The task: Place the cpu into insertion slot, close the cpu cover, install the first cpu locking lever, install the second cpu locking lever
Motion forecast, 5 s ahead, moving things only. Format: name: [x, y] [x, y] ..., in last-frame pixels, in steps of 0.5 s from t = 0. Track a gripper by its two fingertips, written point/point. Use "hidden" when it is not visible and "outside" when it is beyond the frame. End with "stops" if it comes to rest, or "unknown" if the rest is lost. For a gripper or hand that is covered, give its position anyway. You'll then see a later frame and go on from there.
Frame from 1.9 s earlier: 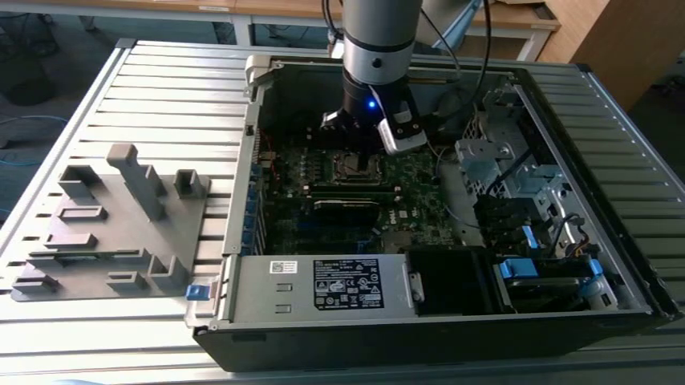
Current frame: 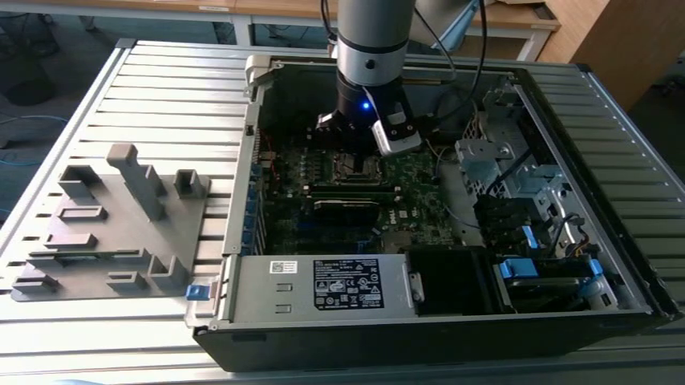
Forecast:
gripper: [363, 170]/[363, 170] [363, 170]/[363, 170] [363, 170]/[363, 170] [363, 170]/[363, 170] [363, 171]/[363, 170] [362, 171]/[361, 171] [358, 172]/[358, 172] [354, 173]/[354, 173] [351, 175]/[350, 175] stops

